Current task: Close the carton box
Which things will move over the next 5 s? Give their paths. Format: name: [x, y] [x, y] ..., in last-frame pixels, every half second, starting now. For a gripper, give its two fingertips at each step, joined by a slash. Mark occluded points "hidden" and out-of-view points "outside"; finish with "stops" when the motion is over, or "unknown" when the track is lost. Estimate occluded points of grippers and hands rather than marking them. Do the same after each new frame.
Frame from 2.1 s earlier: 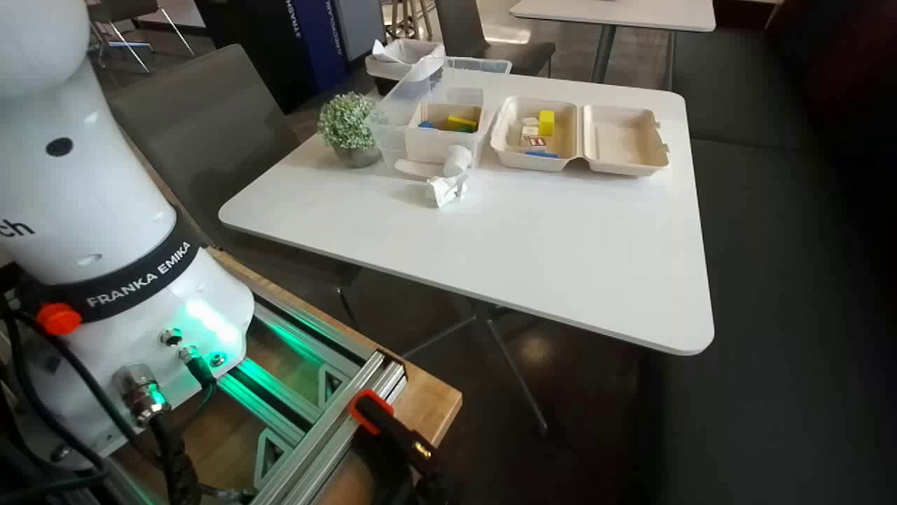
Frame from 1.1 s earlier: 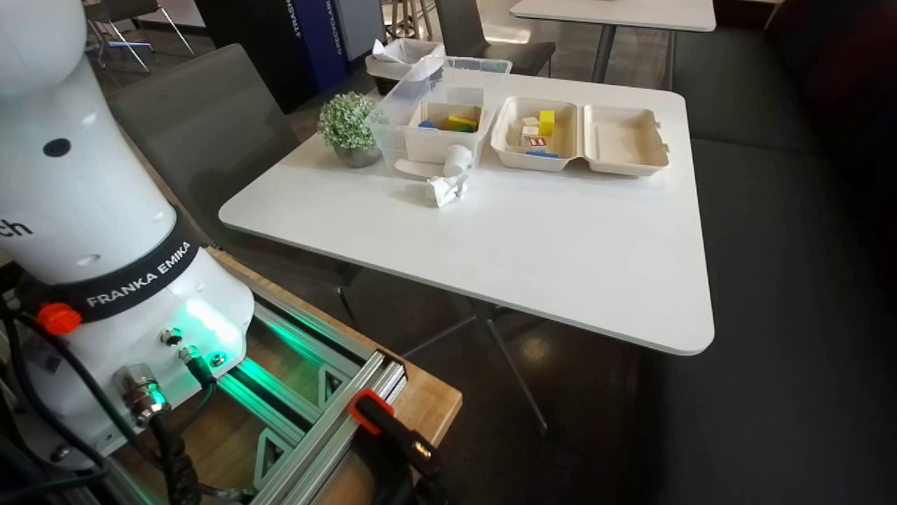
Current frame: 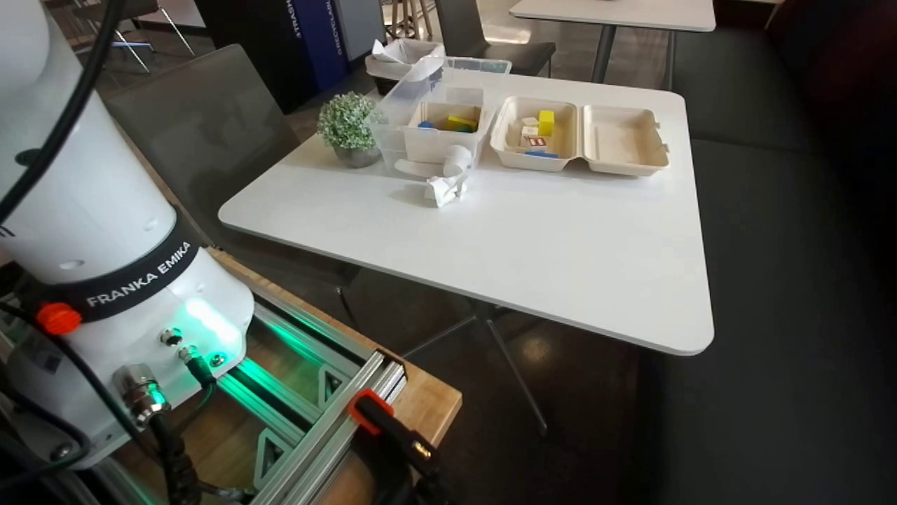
gripper: outside [564, 22]/[564, 6] [566, 20]/[566, 4] [619, 21]/[624, 2] [663, 49]/[669, 33] [679, 62]/[686, 45] [683, 80]/[690, 65] [683, 108]/[687, 98] [678, 125]/[678, 125] [674, 139]/[674, 139] [668, 146]/[668, 145]

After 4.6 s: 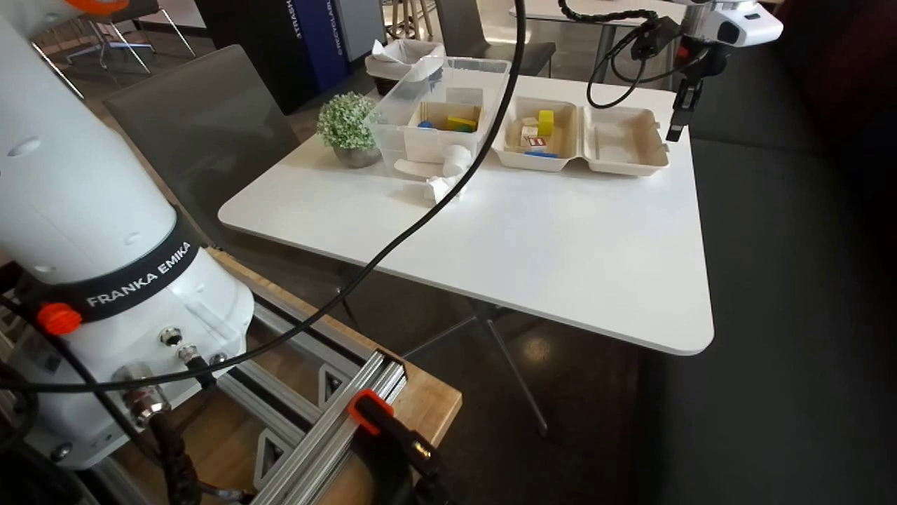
beige clamshell carton box: [579, 137] [575, 137] [570, 137] [565, 131] [559, 126] [553, 121] [547, 118] [545, 119] [545, 123] [556, 133] [573, 147]
gripper: [674, 141]/[674, 140] [665, 147]/[665, 147] [657, 143]/[657, 143] [652, 119]/[652, 119] [643, 98]/[643, 98] [621, 76]/[620, 75] [585, 61]/[585, 61] [559, 56]/[559, 56] [549, 72]/[549, 72] [524, 78]/[524, 78] [504, 92]/[503, 92]

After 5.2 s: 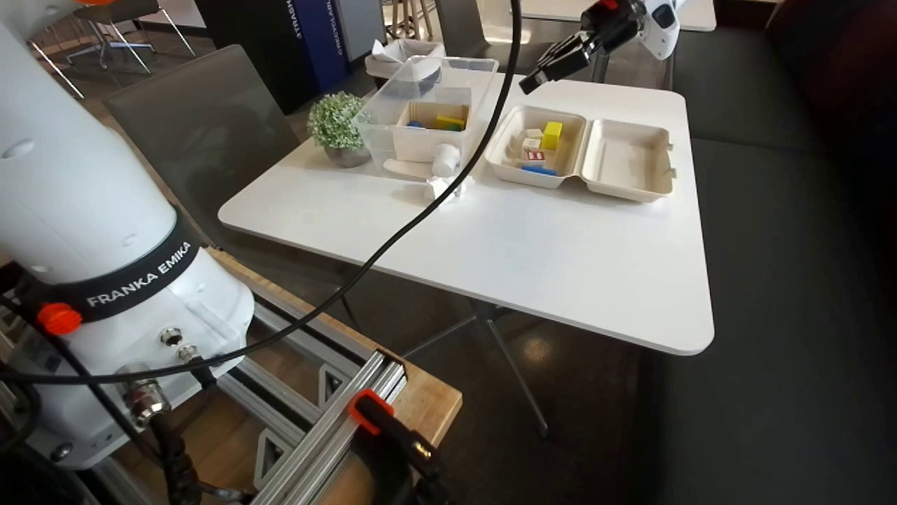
beige clamshell carton box: [580, 153] [580, 153] [580, 153] [580, 153] [580, 153] [580, 153] [580, 153] [580, 153] [573, 153] [558, 147] [546, 136]
gripper: [523, 93]/[522, 92] [594, 69]/[588, 61] [655, 63]/[651, 41] [663, 65]/[660, 43] [687, 105]/[685, 81] [692, 139]/[690, 116] [690, 154]/[689, 146] [691, 163]/[691, 163] [670, 174]/[670, 174] [643, 166]/[643, 165] [640, 118]/[640, 118]

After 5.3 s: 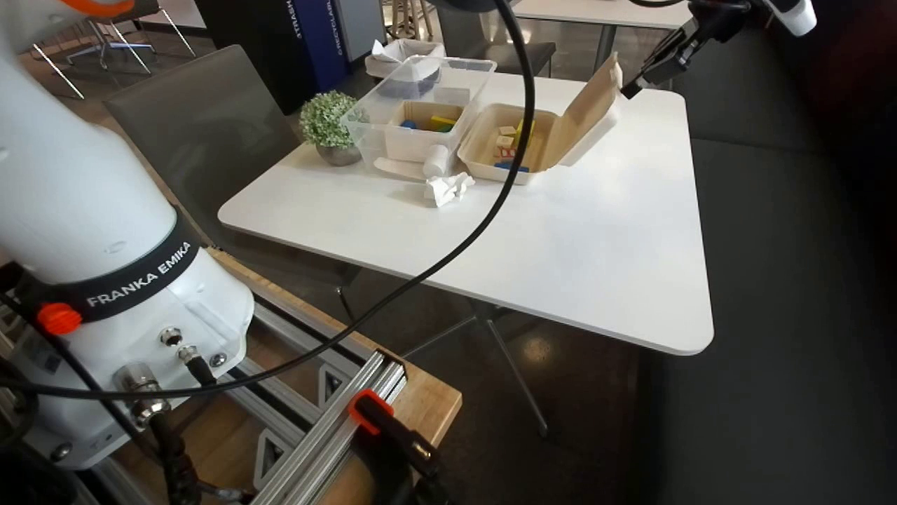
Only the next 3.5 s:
beige clamshell carton box: [540, 130] [529, 126] [522, 124] [519, 126] [516, 131] [523, 137] [528, 134] [528, 130]
gripper: [626, 98]/[626, 98] [584, 79]/[584, 79] [556, 93]/[556, 93] [538, 94]/[538, 94] [530, 108]/[530, 107] [542, 124]/[542, 124] [552, 115]/[553, 113] [619, 86]/[622, 71]

